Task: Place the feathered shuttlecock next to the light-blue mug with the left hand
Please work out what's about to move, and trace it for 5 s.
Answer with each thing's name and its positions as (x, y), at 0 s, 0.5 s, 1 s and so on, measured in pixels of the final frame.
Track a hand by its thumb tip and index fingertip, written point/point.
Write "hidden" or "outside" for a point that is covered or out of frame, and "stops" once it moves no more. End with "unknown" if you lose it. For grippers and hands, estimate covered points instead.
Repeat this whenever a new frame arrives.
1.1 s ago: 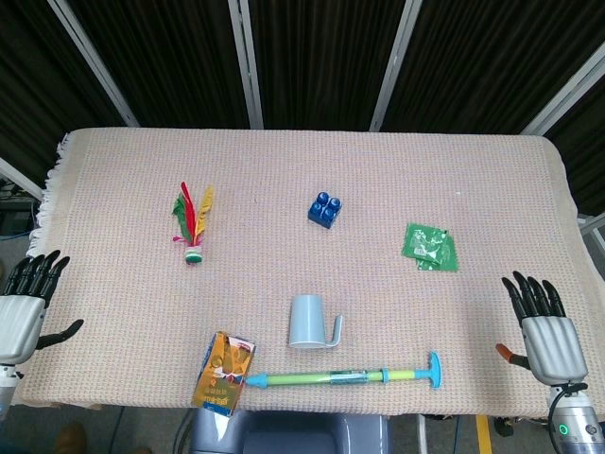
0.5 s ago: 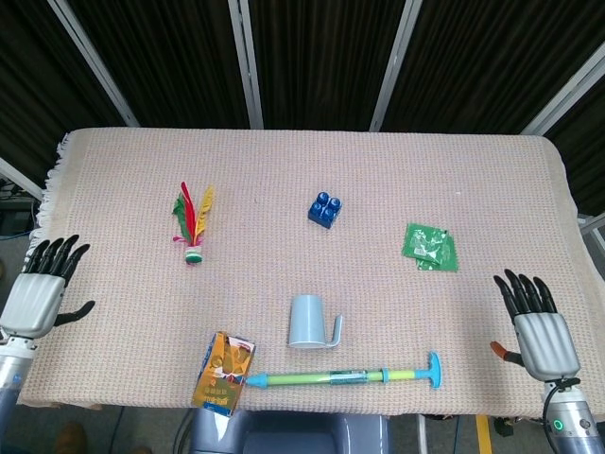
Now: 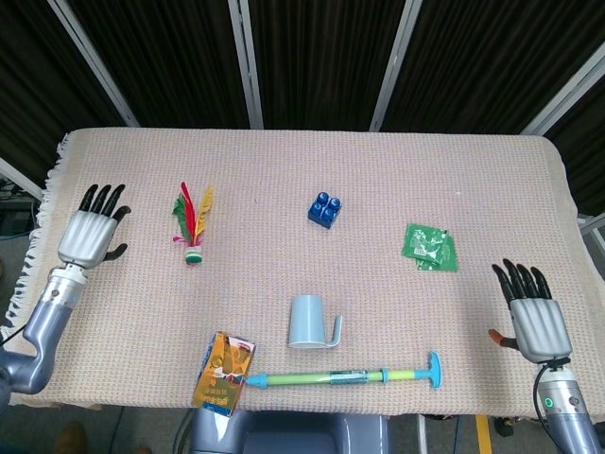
feathered shuttlecock: (193, 225) (193, 225) (193, 225) (193, 225) (193, 227) (202, 217) (216, 227) (213, 245) (216, 268) (228, 292) (249, 301)
left hand: (126, 245)/(130, 210) (155, 230)/(163, 194) (183, 225)/(194, 190) (183, 227)/(193, 196) (185, 223)/(191, 205) (187, 215)/(187, 201) (199, 225)/(201, 211) (197, 240)/(200, 227) (204, 260)/(209, 247) (220, 284)/(228, 271) (243, 294)/(252, 280)
right hand: (490, 331)/(493, 265) (498, 323)/(504, 258) (499, 321)/(507, 256) (502, 317)/(511, 252) (503, 316)/(511, 251) (495, 319)/(501, 254) (493, 321)/(498, 256) (491, 325)/(495, 261) (492, 329)/(498, 264) (495, 331)/(502, 267) (495, 334)/(503, 270)

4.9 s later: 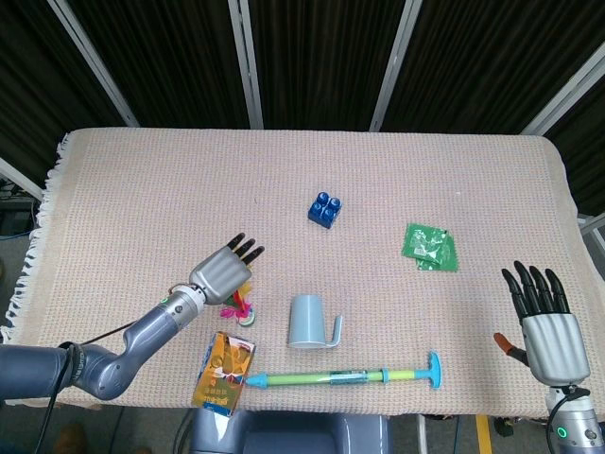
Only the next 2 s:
feathered shuttlecock: (238, 299) (273, 310) (281, 320) (282, 329) (282, 331)
left hand: (235, 293)/(245, 278) (267, 298)/(274, 285) (291, 303)/(294, 292) (285, 309)/(323, 266) (161, 295)/(178, 232)

